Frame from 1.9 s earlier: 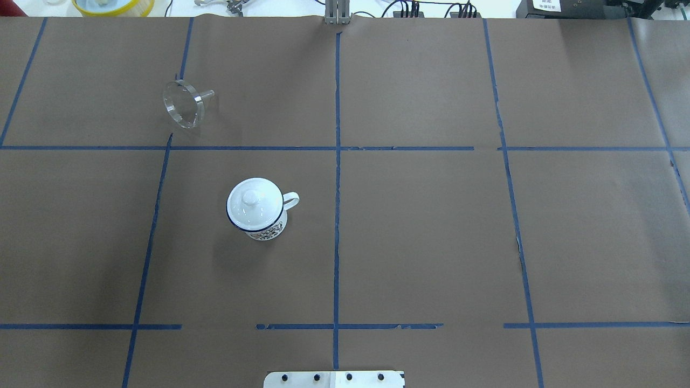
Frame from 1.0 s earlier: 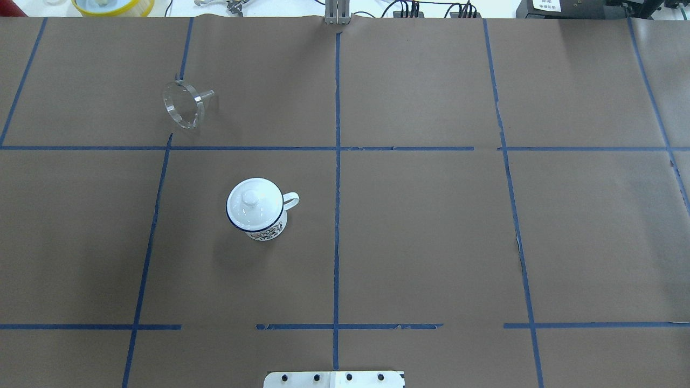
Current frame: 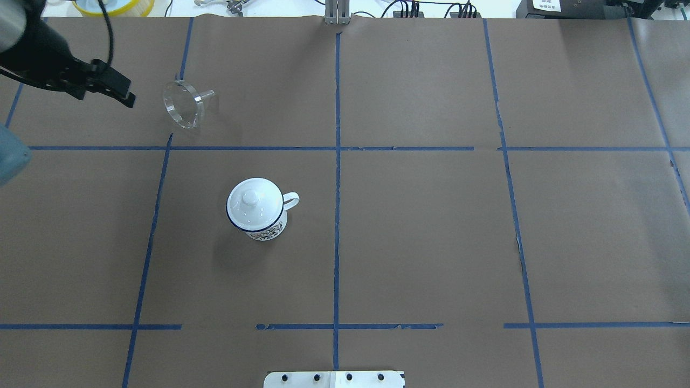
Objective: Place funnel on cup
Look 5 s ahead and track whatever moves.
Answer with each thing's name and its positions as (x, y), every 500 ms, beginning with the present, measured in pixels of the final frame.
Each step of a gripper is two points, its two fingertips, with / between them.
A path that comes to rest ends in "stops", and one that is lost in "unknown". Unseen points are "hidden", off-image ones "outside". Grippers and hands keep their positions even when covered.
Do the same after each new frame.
white round lid with knob: (254, 203) (254, 203) (254, 203) (254, 203) (254, 203) (254, 203) (254, 203) (249, 195) (216, 178) (186, 185) (192, 199)
robot's left gripper: (85, 96)/(131, 104) (154, 133)/(200, 138) (207, 168)/(254, 170) (227, 187)/(266, 191) (233, 192)/(265, 195) (237, 193)/(265, 196) (242, 195)/(264, 198) (241, 190)/(258, 192) (208, 165)/(226, 168) (172, 176)/(189, 180) (180, 192)/(195, 195)

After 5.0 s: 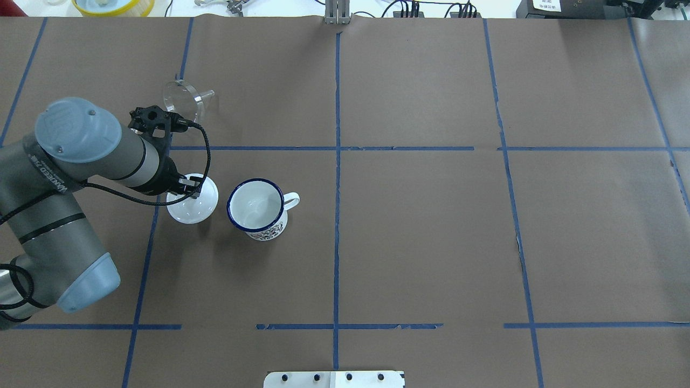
clear glass funnel: (187, 103) (187, 103) (187, 103) (187, 103) (187, 103) (187, 103) (187, 103) (183, 101) (170, 90) (157, 80) (168, 109)
robot's left gripper: (180, 191)/(195, 194) (176, 196)/(192, 199) (164, 191)/(204, 198) (158, 160)/(200, 160) (173, 137)/(207, 119) (181, 116)/(208, 93) (185, 103)/(206, 83) (195, 90)/(198, 86) (183, 62)/(185, 60) (175, 58)/(178, 56) (178, 91)/(182, 90)

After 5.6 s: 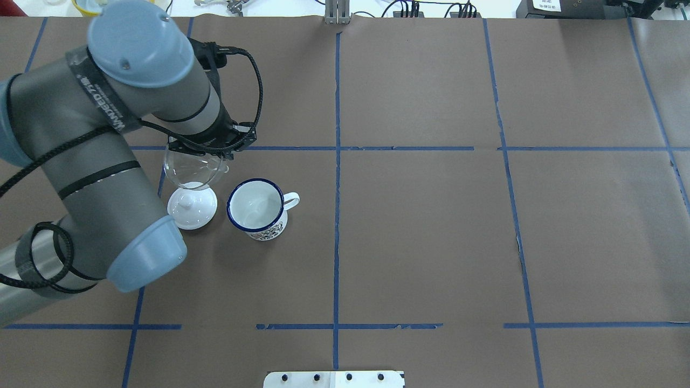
clear glass funnel: (195, 164) (224, 179) (246, 192) (251, 198) stops
robot's left gripper: (224, 154)/(228, 153) (250, 172)/(255, 172) (263, 188)/(267, 188) (269, 189)/(274, 189) (257, 187)/(284, 188) (243, 178)/(291, 179) (206, 132)/(253, 134) (70, 70)/(117, 77) outside outside outside

